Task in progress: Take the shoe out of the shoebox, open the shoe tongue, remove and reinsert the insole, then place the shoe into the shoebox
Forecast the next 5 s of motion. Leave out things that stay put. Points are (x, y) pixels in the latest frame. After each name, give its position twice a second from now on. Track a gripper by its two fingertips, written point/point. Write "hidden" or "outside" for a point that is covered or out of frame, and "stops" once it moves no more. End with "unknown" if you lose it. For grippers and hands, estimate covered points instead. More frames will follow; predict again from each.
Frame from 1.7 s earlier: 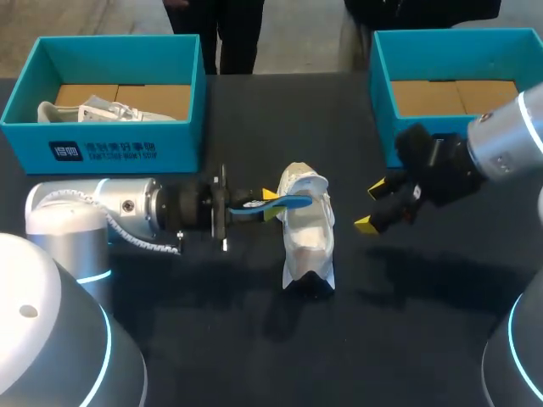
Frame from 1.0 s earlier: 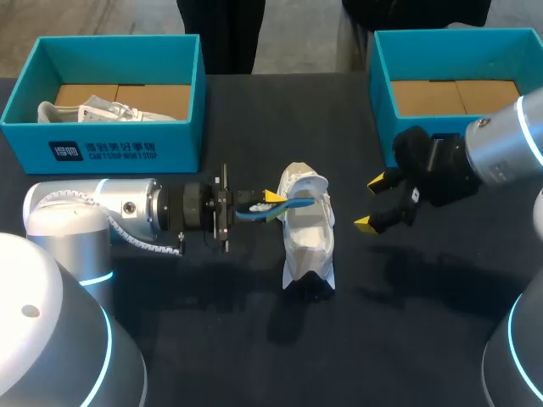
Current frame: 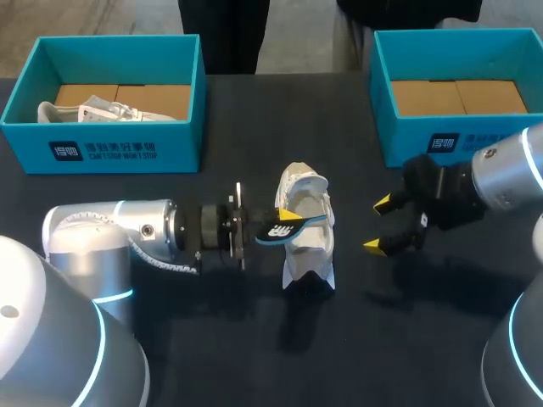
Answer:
black and blue insole: (288, 230) (290, 231) (292, 232) (294, 233) (297, 233) (298, 234) (298, 234) (298, 235) (300, 236) (303, 238) (305, 238)
robot's left gripper: (302, 220)/(302, 223) (304, 220)/(304, 223) (304, 220)/(304, 223) (308, 227)/(308, 230) (307, 226)/(307, 229) (310, 225)/(310, 228) (308, 228)/(308, 231) (306, 226)/(306, 228) (304, 223)/(304, 228) (310, 213)/(310, 233) (310, 226)/(310, 229)
robot's right gripper: (368, 248)/(377, 213) (368, 248)/(377, 213) (369, 248)/(378, 214) (368, 248)/(377, 213) (368, 249)/(377, 216) (359, 257)/(368, 222) stops

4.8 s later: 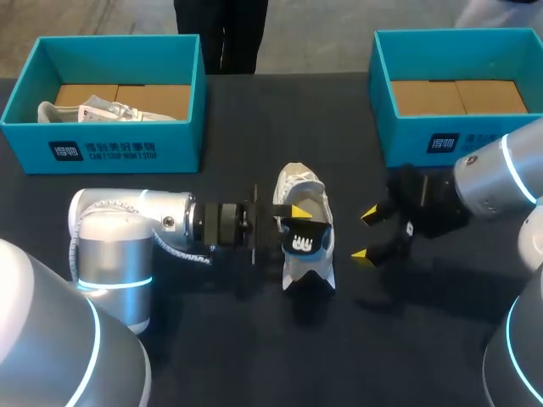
black and blue insole: (305, 239) (305, 236) (305, 233) (305, 229) (305, 225) (304, 221) stops
robot's left gripper: (312, 216)/(311, 234) (308, 226)/(308, 230) (306, 223)/(306, 226) (314, 210)/(313, 233) (313, 227)/(313, 230) (313, 226)/(312, 229) (314, 216)/(312, 232) (314, 215)/(310, 239) (310, 228)/(309, 231) (307, 223)/(306, 229) (311, 210)/(308, 237)

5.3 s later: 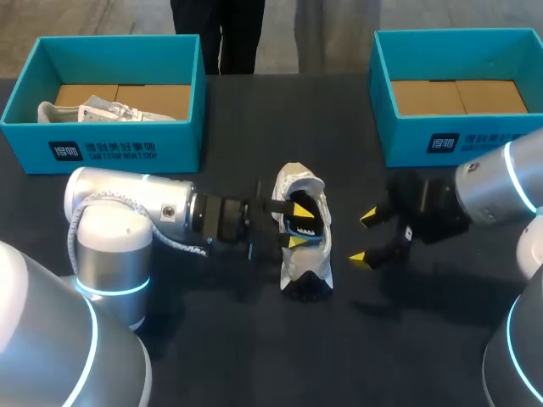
robot's left gripper: (313, 218)/(310, 237) (311, 231)/(310, 234) (310, 229)/(309, 231) (312, 216)/(309, 236) (307, 228)/(306, 232) (308, 231)/(308, 233) (312, 227)/(311, 230) (315, 206)/(311, 239) (317, 202)/(312, 234) (311, 204)/(305, 226) (302, 208)/(301, 209)
robot's right gripper: (355, 262)/(364, 227) (350, 259)/(358, 222) (351, 261)/(360, 224) (351, 261)/(360, 224) (350, 264)/(360, 228) (351, 264)/(361, 228) (351, 264)/(361, 227) (350, 262)/(359, 226) (350, 265)/(360, 229) (347, 267)/(357, 230) (343, 268)/(354, 231)

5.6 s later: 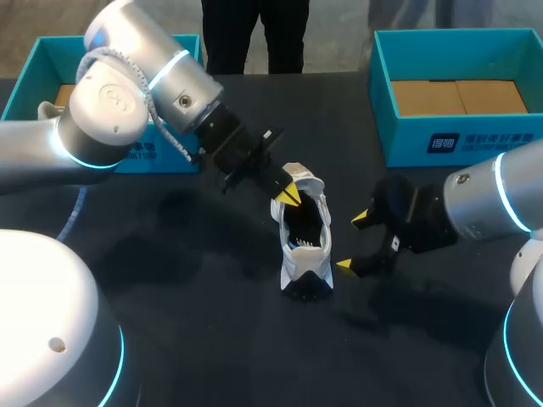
robot's left gripper: (298, 202)/(298, 203) (294, 217)/(293, 217) (289, 211)/(289, 211) (284, 214)/(283, 214) (290, 228)/(290, 228) (295, 242)/(294, 242) (298, 240)/(298, 240) (296, 246)/(295, 246) (307, 258)/(307, 258) (297, 241)/(296, 241) (297, 253)/(296, 253)

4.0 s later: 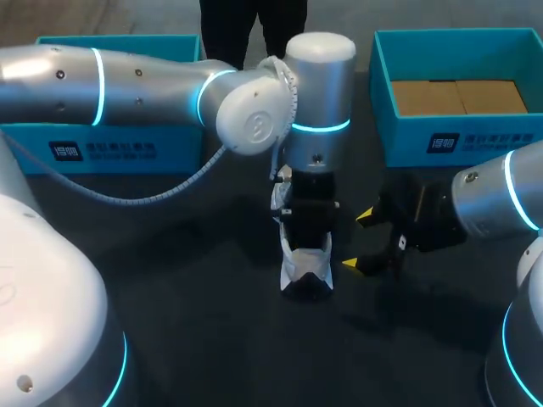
robot's left gripper: (307, 258)/(307, 258) (297, 241)/(296, 241) (297, 253)/(296, 253) (306, 260)/(305, 260) (305, 250)/(304, 250) (305, 259)/(304, 259) (305, 251)/(304, 251) (302, 248)/(302, 248) (304, 215)/(303, 215) (308, 214)/(288, 214) (322, 214)/(278, 214)

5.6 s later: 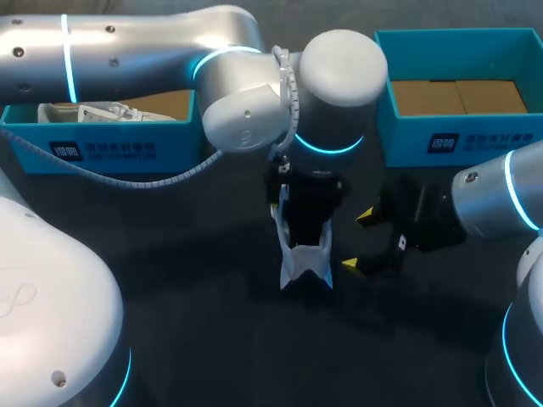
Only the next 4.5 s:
robot's left gripper: (322, 206)/(278, 204) (325, 189)/(279, 188) (308, 166)/(268, 163) (303, 180)/(283, 178) (303, 198)/(282, 195) (309, 198)/(287, 195) (314, 202)/(292, 199) (310, 215)/(288, 214) (313, 200)/(277, 211) (317, 199)/(280, 215)

